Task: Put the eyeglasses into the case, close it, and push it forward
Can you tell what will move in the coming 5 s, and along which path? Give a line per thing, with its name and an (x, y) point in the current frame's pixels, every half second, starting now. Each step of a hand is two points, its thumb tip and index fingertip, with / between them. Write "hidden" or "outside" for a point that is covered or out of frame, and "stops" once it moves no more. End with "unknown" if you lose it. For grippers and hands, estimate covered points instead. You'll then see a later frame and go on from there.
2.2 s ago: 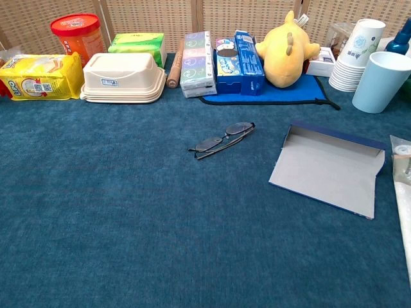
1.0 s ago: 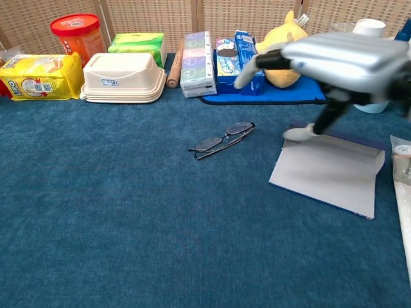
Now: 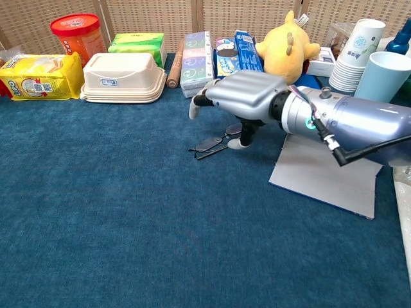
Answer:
dark-framed eyeglasses: (223, 139) (223, 139) (222, 139) (220, 137) (221, 135) (222, 134) (222, 134) (221, 133) (218, 130) (222, 123) (233, 115)
silver five-fingered robot hand: (229, 144)/(192, 117) (227, 144)/(191, 121) (220, 141)/(189, 123) (217, 137)/(199, 129) (219, 135)/(206, 130) (220, 135)/(212, 130) (219, 135)/(214, 131) (218, 133)/(215, 130) (215, 129)/(215, 125) (219, 122)/(221, 117) (230, 113)/(235, 109)

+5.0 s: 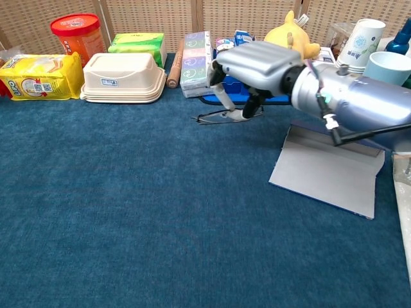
dark-framed eyeglasses: (230, 116) (270, 110) (311, 134) (326, 153) (335, 158) (351, 150) (347, 154) (344, 157) (344, 157) (344, 149) (344, 146)
blue folding glasses case: (329, 168) (329, 168) (329, 168) (329, 168) (329, 168) (336, 166) stops
silver five-fingered robot hand: (227, 114)/(232, 109) (270, 108)/(276, 103) (310, 132)/(316, 127) (326, 151)/(333, 146) (335, 156)/(342, 151) (351, 149)/(357, 143) (351, 148)/(334, 133) (341, 155)/(305, 121) (330, 164)/(280, 109) (320, 150)/(274, 98) (322, 142)/(277, 91)

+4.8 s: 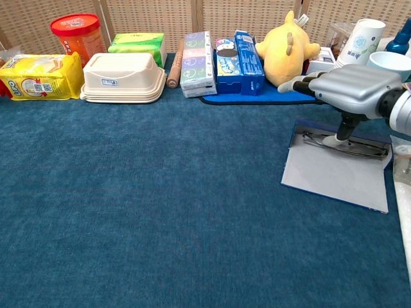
dark-framed eyeglasses: (345, 145) (344, 148) (344, 148) (344, 148) (343, 164) (336, 176) (336, 176) (326, 189) (310, 206) (305, 225) (301, 241)
blue folding glasses case: (338, 165) (338, 165) (338, 165) (339, 167) (341, 185) (340, 200) (340, 200) (328, 215) (315, 236) (312, 258) (306, 273)
silver five-fingered robot hand: (324, 141)/(279, 90) (318, 145)/(274, 93) (304, 112)/(289, 86) (328, 129)/(315, 116) (330, 148)/(316, 137) (322, 162)/(306, 148) (349, 159)/(336, 148) (335, 181)/(324, 168) (316, 201)/(305, 184) (311, 222)/(296, 202) (307, 241)/(291, 218)

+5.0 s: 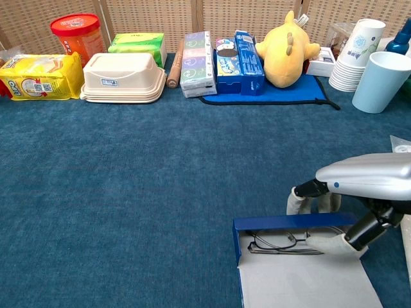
blue folding glasses case: (306, 273) (306, 275) (306, 275) (306, 275) (306, 275) (306, 275) (306, 275) (306, 275) (306, 275) (305, 274) (301, 265)
silver five-fingered robot hand: (307, 241)/(291, 218) (302, 237)/(280, 212) (313, 201)/(268, 149) (401, 241)/(333, 141) (405, 300)/(339, 192) (385, 307)/(329, 225) (366, 307)/(308, 247) (356, 307)/(297, 271) (345, 307)/(287, 274) (336, 307)/(275, 261) (328, 307)/(265, 234)

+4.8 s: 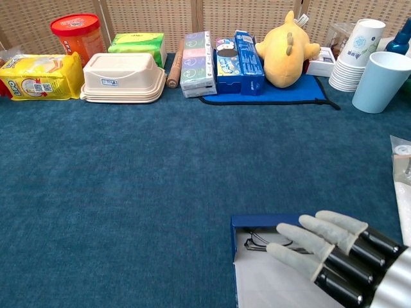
dark-framed eyeglasses: (299, 241) (292, 231) (288, 228) (286, 226) (276, 221) hidden hidden hidden hidden hidden hidden
blue folding glasses case: (302, 270) (299, 258) (290, 243) (287, 237) (276, 226) (266, 217) (260, 212) (259, 211) stops
silver five-fingered robot hand: (331, 307)/(268, 248) (324, 307)/(261, 212) (317, 287)/(275, 243) (310, 280)/(293, 263) (300, 259)/(291, 248) (285, 231)/(262, 212) (274, 206)/(237, 180) (273, 196)/(231, 166) (280, 210)/(211, 157) (280, 223)/(209, 171) (272, 228)/(205, 182)

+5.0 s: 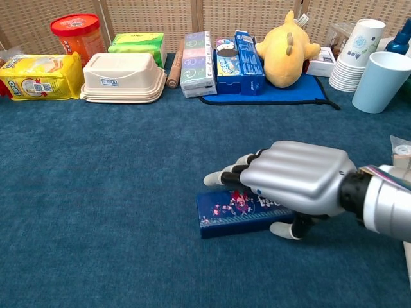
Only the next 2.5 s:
blue folding glasses case: (258, 210) (261, 174) (268, 152) (276, 151) stops
silver five-fingered robot hand: (272, 228)/(205, 182) (270, 188)/(220, 151) (276, 160)/(235, 125) (297, 140)/(252, 96) (361, 117)/(319, 70) outside

